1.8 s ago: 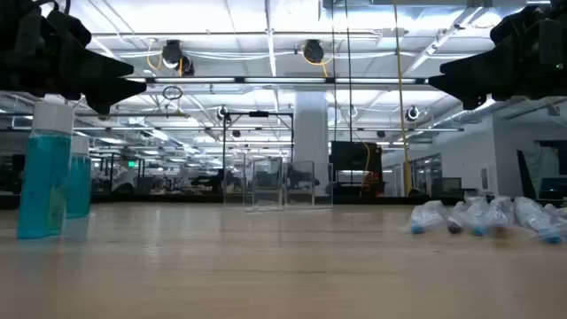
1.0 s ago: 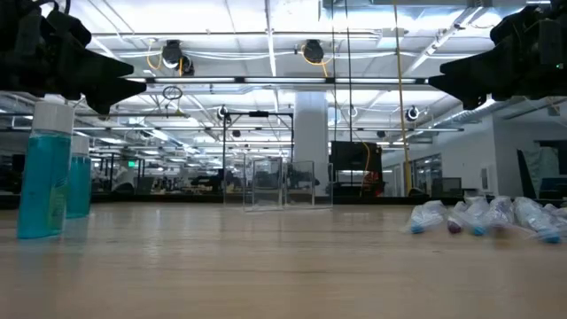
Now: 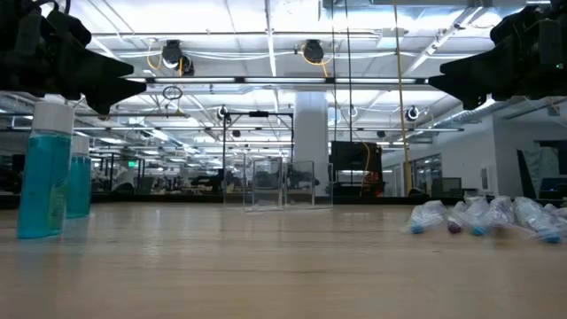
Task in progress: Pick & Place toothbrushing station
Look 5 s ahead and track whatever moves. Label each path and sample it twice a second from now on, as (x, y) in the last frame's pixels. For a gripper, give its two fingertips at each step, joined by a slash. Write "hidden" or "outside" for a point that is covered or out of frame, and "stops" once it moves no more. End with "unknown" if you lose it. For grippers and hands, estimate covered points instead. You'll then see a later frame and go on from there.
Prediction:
robot's left gripper: (148, 86)/(134, 67) (148, 86)/(134, 67) (148, 86)/(134, 67) (148, 86)/(134, 67) (148, 86)/(134, 67) (148, 86)/(134, 67) (148, 86)/(134, 67) (148, 86)/(134, 67) (148, 86)/(134, 67) (148, 85)/(134, 67) (148, 79)/(135, 49)

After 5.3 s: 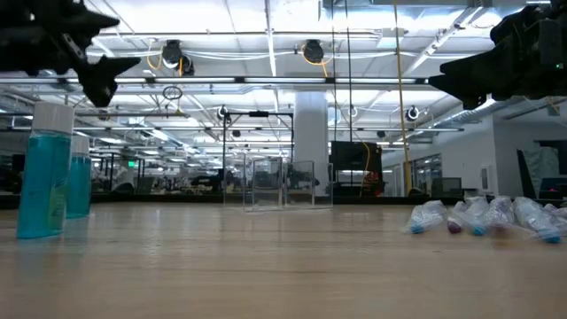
blue mouthwash bottle with white cap: (76, 177) (76, 177) (76, 177) (76, 177) (76, 177) (76, 177) (76, 177) (76, 177) (80, 175) (112, 157) (205, 98)
robot's left gripper: (142, 58)/(121, 19) (110, 115)/(117, 95) (83, 144)/(96, 128) (82, 149)/(90, 136) (81, 147)/(77, 136) (94, 143)/(78, 136) (85, 155)/(71, 149) (90, 154)/(74, 150) (85, 153)/(78, 151) (118, 132)/(114, 128) (207, 67)/(207, 63)

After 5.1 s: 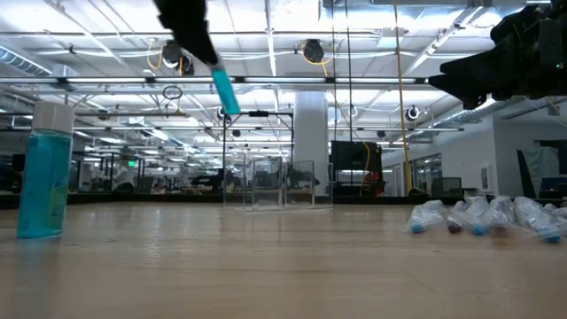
blue mouthwash bottle with white cap: (223, 86) (280, 110) (283, 121) (277, 166) (280, 173) (282, 178) stops
robot's left gripper: (223, 69)/(224, 66) (281, 91)/(279, 91) (283, 106)/(282, 104) (281, 147)/(279, 147) (282, 155)/(280, 156) (286, 160)/(284, 161) (286, 160)/(284, 162) (286, 159)/(282, 161) (277, 116)/(276, 117) (214, 61)/(213, 49) (139, 26)/(139, 1)

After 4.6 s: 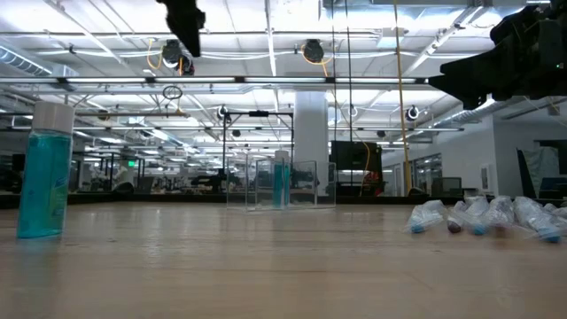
robot's left gripper: (201, 56)/(199, 42) (111, 19)/outside outside outside outside outside outside outside outside outside outside

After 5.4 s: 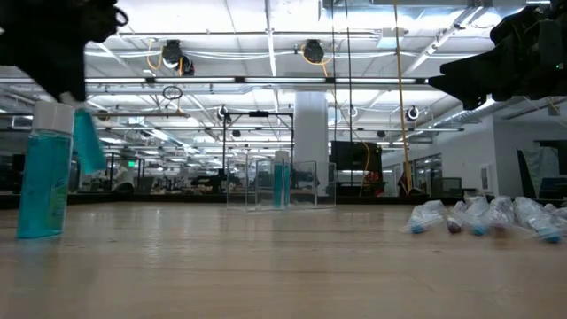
blue mouthwash bottle with white cap: (83, 132) (220, 74) (265, 69) (293, 92) (295, 117) (294, 134) (296, 134) (295, 134) (293, 134) (291, 134) (294, 141)
robot's left gripper: (78, 107)/(88, 101) (208, 56)/(214, 45) (254, 44)/(258, 35) (285, 79)/(290, 74) (291, 105)/(296, 101) (289, 118)/(294, 114) (289, 117)/(294, 113) (282, 120)/(286, 116) (280, 118)/(284, 114) stops

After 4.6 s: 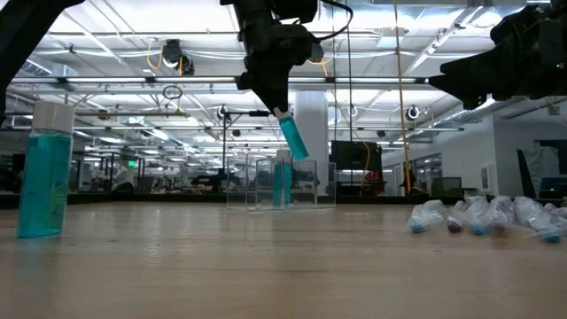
blue mouthwash bottle with white cap: (291, 134) (294, 143) (298, 152) (302, 163) (304, 168) (304, 169) (307, 172) (310, 178) stops
clear acrylic organizer: (281, 183) (283, 183) (286, 183) (289, 183) (290, 183) (290, 183) (291, 183) stops
robot's left gripper: (283, 115)/(288, 111) (282, 115)/(287, 112) (285, 131)/(290, 128) (293, 144)/(298, 141) (299, 150)/(304, 147) (300, 150)/(306, 148) (300, 151)/(306, 148) (305, 166)/(313, 164) (307, 161)/(315, 158) (311, 147)/(319, 143) (309, 75)/(316, 66)

